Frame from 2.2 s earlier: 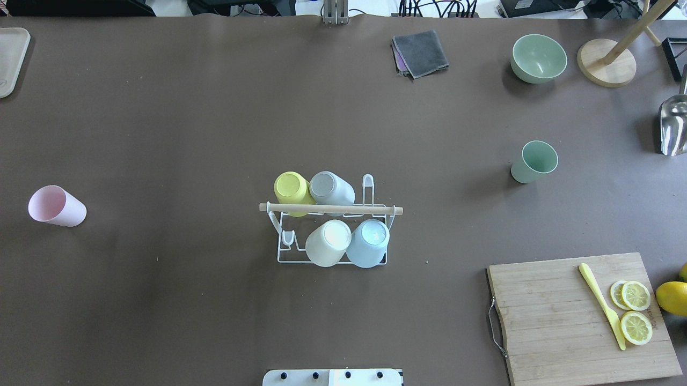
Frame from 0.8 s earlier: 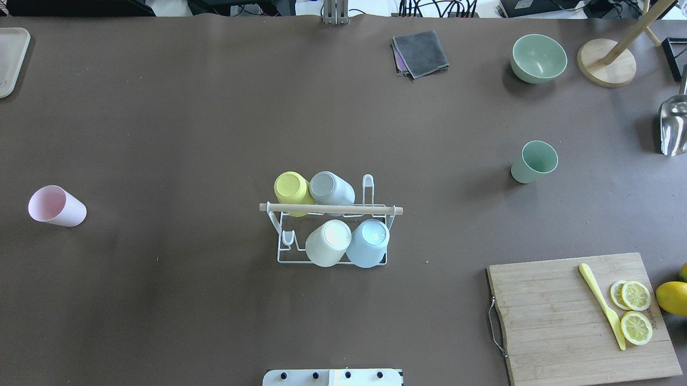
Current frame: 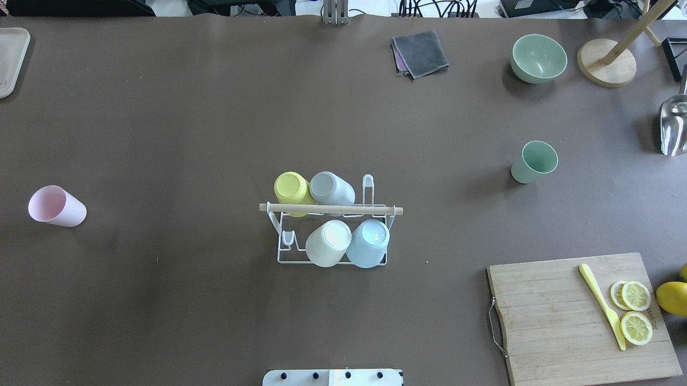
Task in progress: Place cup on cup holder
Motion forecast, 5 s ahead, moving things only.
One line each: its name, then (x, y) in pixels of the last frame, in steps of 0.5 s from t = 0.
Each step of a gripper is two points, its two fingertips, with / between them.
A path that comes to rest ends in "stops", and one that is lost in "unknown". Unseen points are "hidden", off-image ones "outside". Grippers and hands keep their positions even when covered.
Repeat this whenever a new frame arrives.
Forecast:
robot's left gripper: outside outside outside outside outside outside outside outside outside outside/(34, 124) (27, 145)/(67, 157)
robot's right gripper: outside (624, 167)/(663, 154) (561, 151)/(598, 132) (512, 135)/(545, 112) (490, 138)/(515, 113) (499, 152)/(517, 122) (514, 147)/(518, 114) (514, 153)/(512, 121) (516, 156)/(513, 125) (514, 160)/(515, 128) (519, 172)/(524, 139)

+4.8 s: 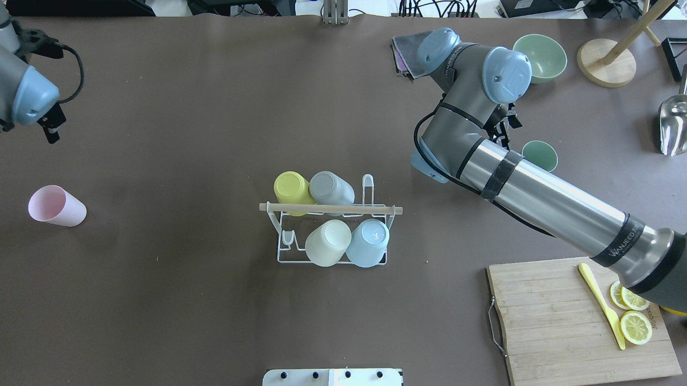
green cup: (535, 162) (535, 162) (536, 163) (538, 165) (538, 165) (539, 166) (544, 168) (548, 171) (550, 173) stops
robot's left gripper: (23, 139)/(64, 151) (26, 152)/(66, 164) (32, 169)/(72, 175) (50, 177)/(88, 184) (55, 188)/(90, 198) (53, 191)/(87, 203) (57, 194)/(90, 207) (55, 198)/(87, 211) (53, 200)/(85, 214) stops
robot's right gripper: (516, 165)/(521, 132) (517, 180)/(523, 147) (519, 187)/(523, 154) (524, 189)/(528, 156) (528, 190)/(532, 157) (532, 192)/(535, 159) (539, 195)/(540, 161) (542, 198)/(543, 164) stops

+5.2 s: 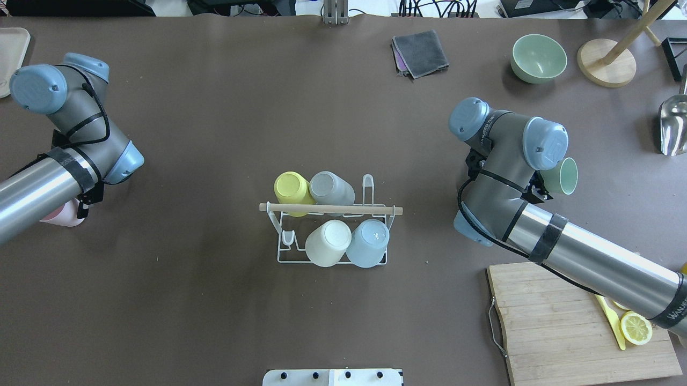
pink cup: (56, 206) (52, 207) (48, 207) (37, 187) (29, 148) (35, 127) hidden (123, 103) (155, 112) (188, 120) (208, 141)
green cup: (554, 177) (556, 174) (557, 171) (560, 163) (566, 148) (574, 133) hidden (557, 113) (525, 113) (493, 112) (436, 125)
robot's left gripper: (48, 201)/(80, 215) (50, 206)/(75, 217) (42, 204)/(66, 216) (30, 183)/(52, 198) (19, 144)/(43, 163) (36, 113)/(59, 135) (71, 96)/(97, 117) (134, 86)/(159, 106) (176, 74)/(197, 97) (193, 102)/(211, 125) (209, 123)/(223, 149)
robot's right gripper: (548, 198)/(548, 167) (549, 193)/(549, 169) (552, 190)/(551, 165) (556, 184)/(554, 159) (560, 172)/(556, 147) (571, 153)/(564, 127) (568, 143)/(562, 114) (538, 140)/(536, 111) (494, 140)/(498, 112) (464, 122)/(473, 94) (405, 126)/(421, 101)

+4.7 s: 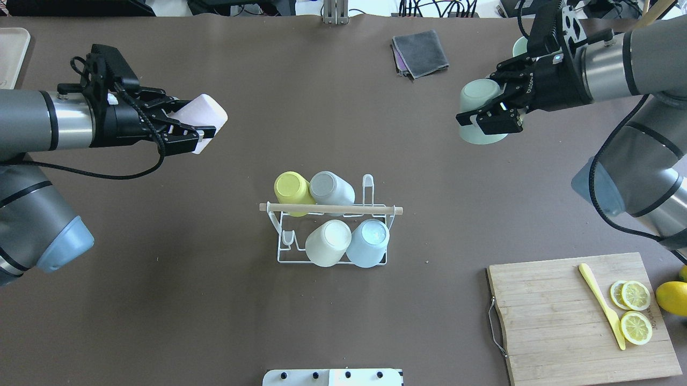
pink cup: (198, 122) (212, 149) (237, 176) (263, 203) (280, 214) (288, 221) (290, 227) stops
green cup: (483, 112) (415, 131) (391, 140) (371, 148) (364, 159) (366, 166) (369, 171) (369, 175) (370, 180) (371, 185) (371, 188)
robot's left gripper: (199, 108)/(216, 131) (218, 133)/(230, 161) (265, 185)/(279, 216) (269, 189)/(287, 221) (280, 195)/(299, 226) (290, 202)/(308, 233) (288, 208)/(306, 238) stops
robot's right gripper: (454, 118)/(465, 90) (384, 132)/(401, 108) (351, 148)/(371, 125) (341, 147)/(361, 124) (340, 160)/(359, 137) (341, 166)/(360, 143) (347, 173)/(366, 149) (346, 177)/(364, 154) (343, 185)/(369, 153) stops

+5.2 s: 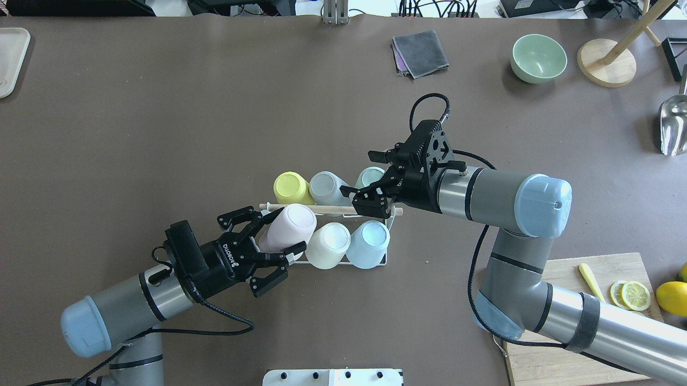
pink cup: (288, 231) (287, 234) (289, 247) stops
robot's left gripper: (288, 211)/(305, 242) (285, 210)/(302, 240) (274, 204)/(299, 244) (274, 194)/(300, 236) (248, 132)/(277, 173) (201, 65)/(236, 102) (157, 42)/(189, 78) (90, 80)/(122, 110) (4, 129)/(39, 153) outside outside
robot's right gripper: (341, 187)/(367, 155) (338, 192)/(369, 157) (385, 175)/(416, 142) (455, 150)/(487, 120) (546, 119)/(586, 97) (658, 122)/outside outside outside outside outside outside

